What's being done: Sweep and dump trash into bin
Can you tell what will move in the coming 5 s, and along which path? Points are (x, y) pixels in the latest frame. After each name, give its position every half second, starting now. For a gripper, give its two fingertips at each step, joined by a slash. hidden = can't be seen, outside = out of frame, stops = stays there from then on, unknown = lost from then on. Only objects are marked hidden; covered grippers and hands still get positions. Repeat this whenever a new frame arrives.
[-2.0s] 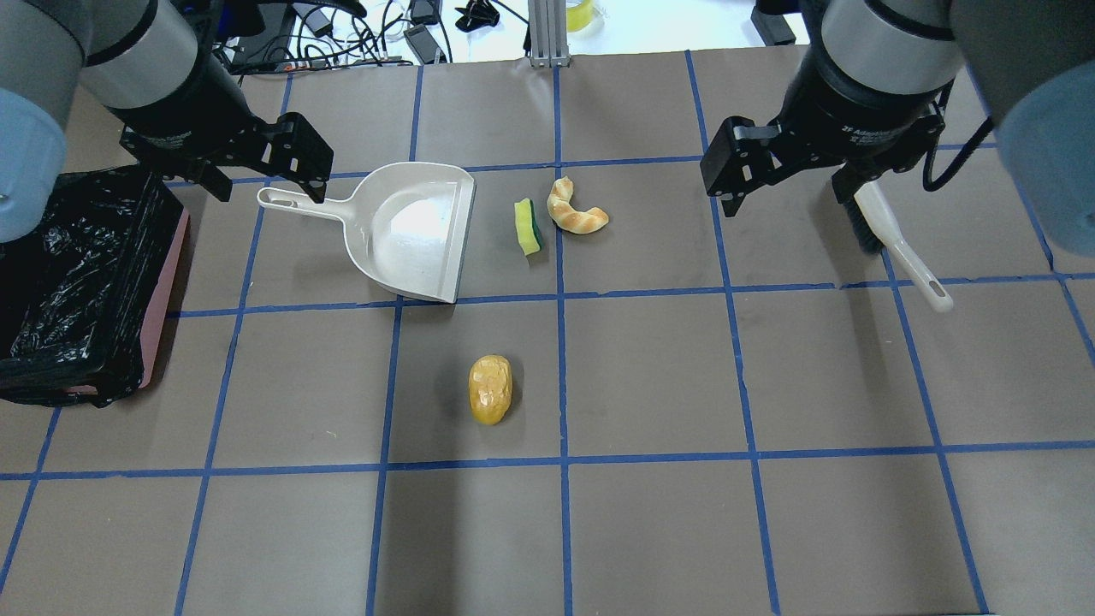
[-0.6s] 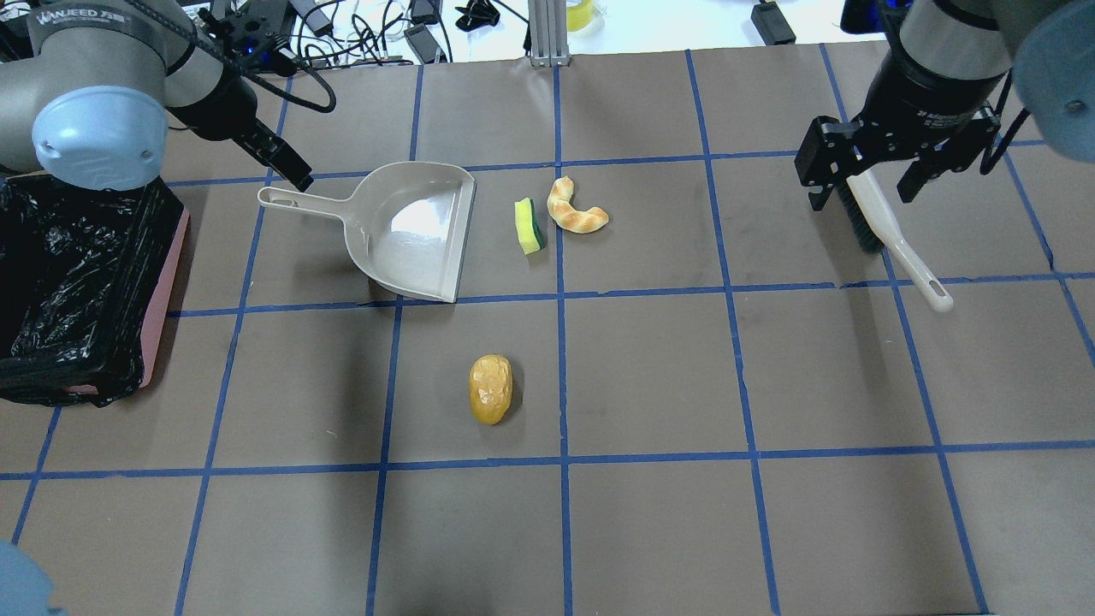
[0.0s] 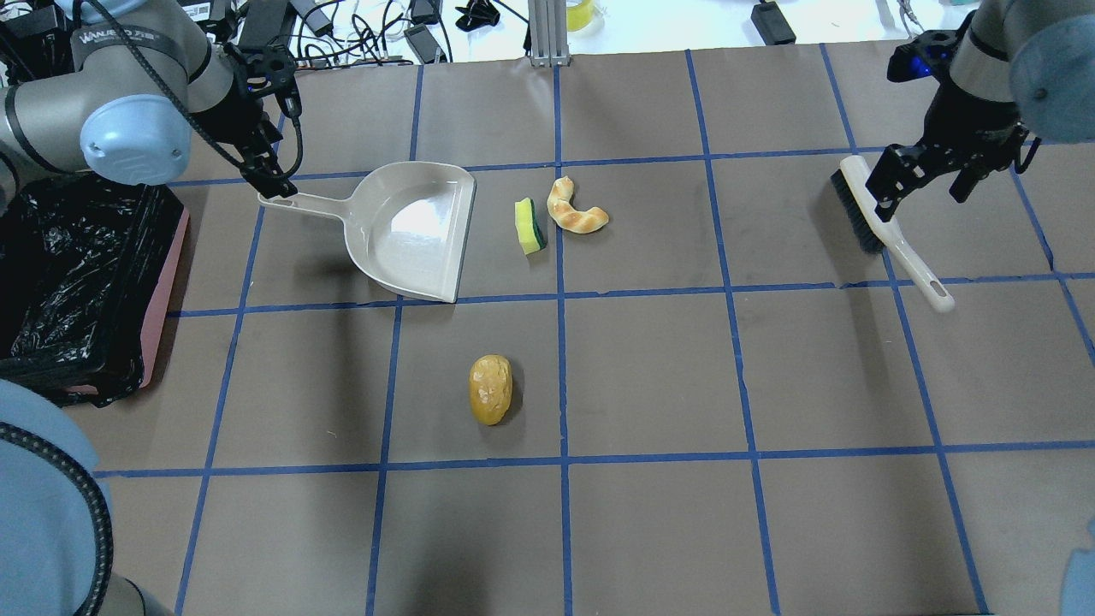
white hand brush with black bristles: (886, 228) (886, 228) (886, 228) (884, 228) (877, 227) (805, 226) (732, 225) (654, 231) (570, 242) (488, 253) (423, 256)
robot's left gripper: (278, 145)/(291, 194) (297, 162)/(293, 207) (306, 174)/(299, 217) (308, 185)/(302, 222) (307, 200)/(305, 218) (302, 194)/(300, 212) (304, 197)/(302, 214) (311, 198)/(308, 215) stops
robot's right gripper: (885, 215)/(956, 197) (904, 253)/(964, 235) (899, 288)/(954, 270) (912, 285)/(939, 276) (913, 278)/(929, 273) (890, 266)/(908, 262) (771, 269)/(790, 267) (641, 279)/(659, 278) (563, 293)/(580, 293) (480, 311)/(497, 312) (401, 316)/(420, 318)

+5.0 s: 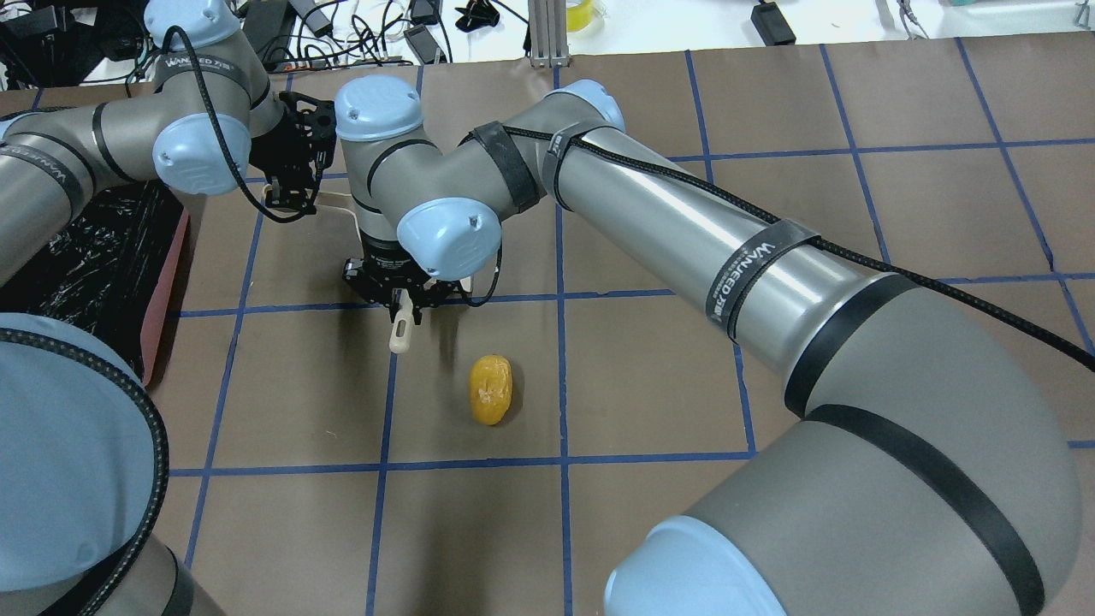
beige dustpan: (395, 217) (395, 220) (386, 228) (370, 253) (366, 300) (363, 338) (363, 348) (363, 349) (364, 346) (328, 311) (288, 272)
white hand brush with black bristles: (419, 257) (474, 233) (535, 318) (552, 445) (535, 459) (510, 459) (464, 413) (421, 400) (449, 374) (572, 313) (706, 247)
yellow and green sponge: hidden (384, 205) (376, 214) (360, 237) (357, 283) (354, 321) (353, 333) hidden (351, 344) (310, 313) (264, 278)
croissant: hidden hidden (417, 205) (403, 226) (401, 271) (399, 305) hidden hidden hidden hidden hidden
robot's left gripper: (313, 195)/(311, 213) (313, 194)/(310, 213) (306, 203)/(303, 221) (283, 231)/(280, 250) (279, 293)/(275, 314) (273, 321)/(269, 343) (273, 332)/(269, 354) (273, 332)/(269, 354) (276, 328)/(272, 350) (284, 324)/(282, 345) (254, 306)/(255, 327)
robot's right gripper: (402, 316)/(421, 317) (461, 297)/(481, 298) (532, 395)/(553, 399) (525, 500)/(545, 508) (509, 524)/(529, 533) (484, 506)/(503, 514) (442, 467)/(460, 473) (414, 464)/(433, 464) (445, 440)/(465, 438) (538, 370)/(558, 368) (721, 268)/(741, 267)

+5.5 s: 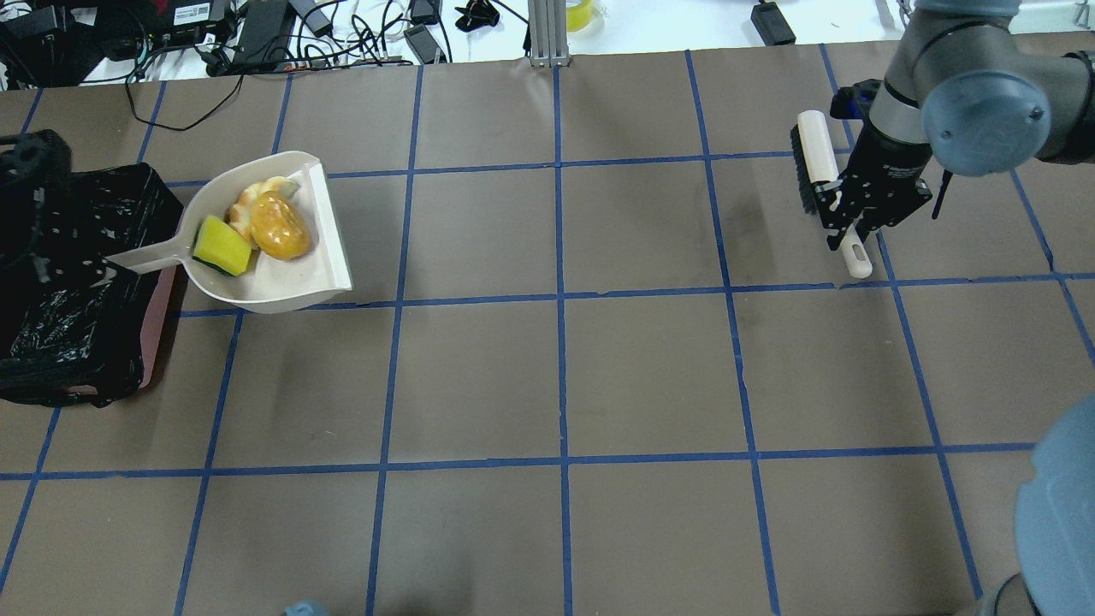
beige dustpan: (252, 236) (123, 243) (0, 251) (0, 272) (0, 289) (0, 264) (0, 244) (0, 228) (0, 214) (18, 190) (93, 163)
white hand brush with black bristles: (828, 188) (857, 197) (884, 206) (882, 211) stops
yellow and green sponge: (222, 246) hidden hidden hidden (0, 301) hidden (34, 269) (39, 267) (47, 264) hidden (48, 264)
croissant: (258, 207) hidden hidden hidden (12, 255) (71, 291) (89, 303) stops
yellow potato: (279, 226) (136, 234) (2, 243) (57, 277) (104, 310) (83, 331) (77, 337) stops
robot's left gripper: (125, 258)/(127, 279) outside outside outside outside outside outside outside outside outside outside
robot's right gripper: (837, 243)/(857, 243) (891, 249)/(910, 248) (898, 257)/(916, 256) (896, 261)/(915, 260) (884, 258)/(927, 254) (885, 235)/(947, 229) (892, 193)/(970, 184) (818, 175)/(907, 176) (792, 150)/(893, 158) (789, 170)/(888, 176) (785, 178)/(883, 183)

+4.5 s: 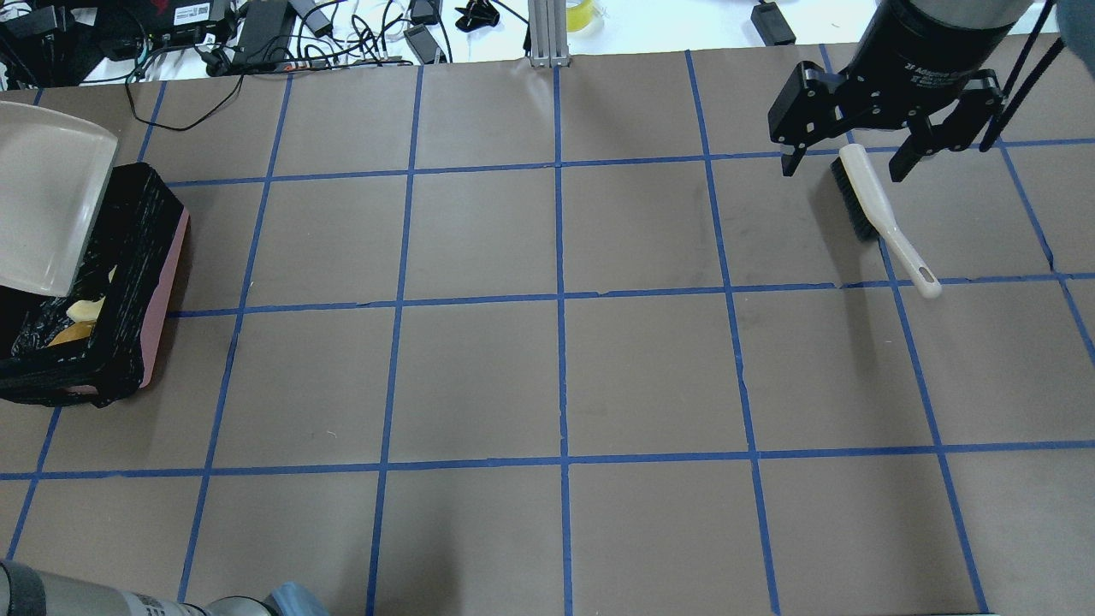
beige dustpan: (14, 192) (89, 164) (191, 144) (310, 156) (372, 189) (380, 201) (387, 211) stops
robot's left gripper: outside outside (83, 125)/(81, 149) (218, 148)/(217, 168) (285, 176)/(282, 194) (301, 191)/(298, 209) (306, 196)/(303, 214) (311, 199)/(307, 219) (304, 166)/(300, 216) (299, 155)/(310, 204) (298, 153)/(325, 196)

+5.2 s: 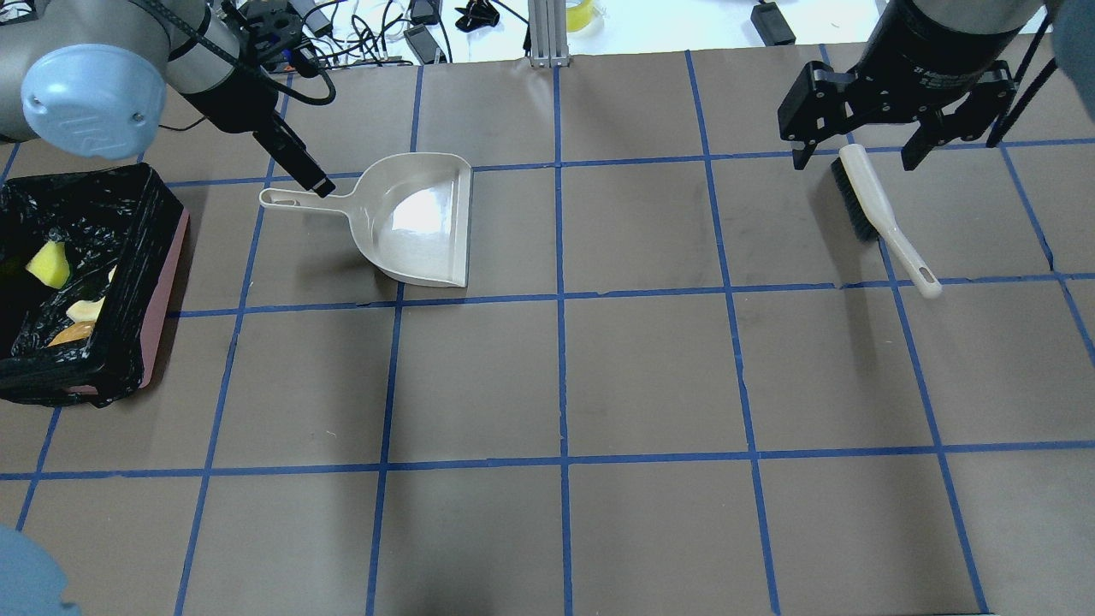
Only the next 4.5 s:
robot's left gripper: (296, 152)/(329, 192) (280, 159)/(328, 187) (262, 170)/(322, 185) (251, 191)/(318, 200) (242, 184)/(311, 193) (241, 174)/(318, 184) (265, 177)/(344, 186) (268, 180)/(348, 186) (267, 189)/(347, 194) (263, 189)/(343, 194)

